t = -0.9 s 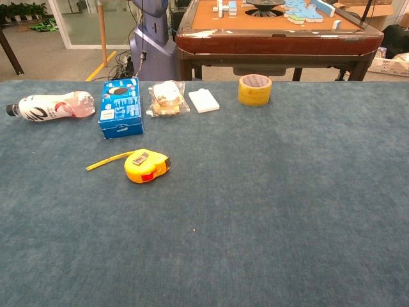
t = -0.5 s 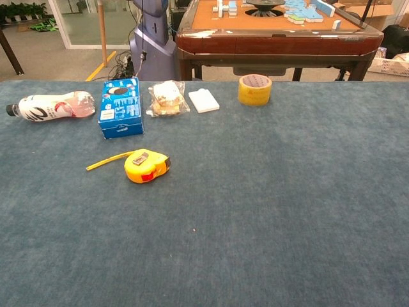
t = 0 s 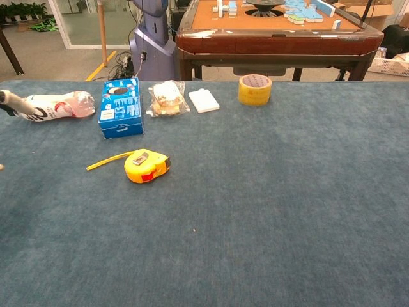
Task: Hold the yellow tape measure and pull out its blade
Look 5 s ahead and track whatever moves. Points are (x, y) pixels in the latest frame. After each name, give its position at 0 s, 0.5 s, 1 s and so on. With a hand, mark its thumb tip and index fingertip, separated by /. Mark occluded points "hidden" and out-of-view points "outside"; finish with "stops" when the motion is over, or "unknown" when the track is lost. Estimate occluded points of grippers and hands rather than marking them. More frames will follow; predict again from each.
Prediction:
yellow tape measure: (146, 166) (146, 166) (146, 166) (146, 166) (145, 168) (141, 149) (143, 118) (156, 84) (168, 76) (176, 81) (177, 82)
left robot hand: (3, 168)/(35, 113) (92, 171)/(130, 123) (114, 179)/(151, 138) (122, 184)/(154, 151) (128, 184)/(151, 155) (127, 165)/(147, 135) (129, 139)/(147, 102) (143, 110)/(157, 67) (154, 104)/(168, 58) (163, 111)/(178, 61) (164, 111)/(179, 63)
right robot hand: outside outside outside outside outside outside outside (267, 59)/(268, 41) (239, 62)/(242, 45) (208, 68)/(212, 52) (205, 75)/(209, 59)

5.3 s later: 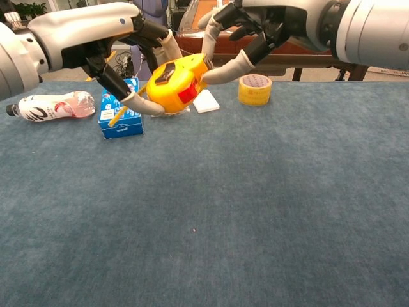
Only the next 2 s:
yellow tape measure: (177, 83) (174, 87) (174, 88) (167, 92) (151, 105)
left robot hand: (164, 112)/(180, 65) (160, 114)/(175, 69) (160, 115)/(175, 69) (152, 120)/(168, 75) (134, 132)/(151, 90)
right robot hand: (203, 79)/(207, 64) (210, 79)/(215, 65) (210, 74)/(221, 64) (223, 62)/(237, 55) (254, 50)/(267, 42)

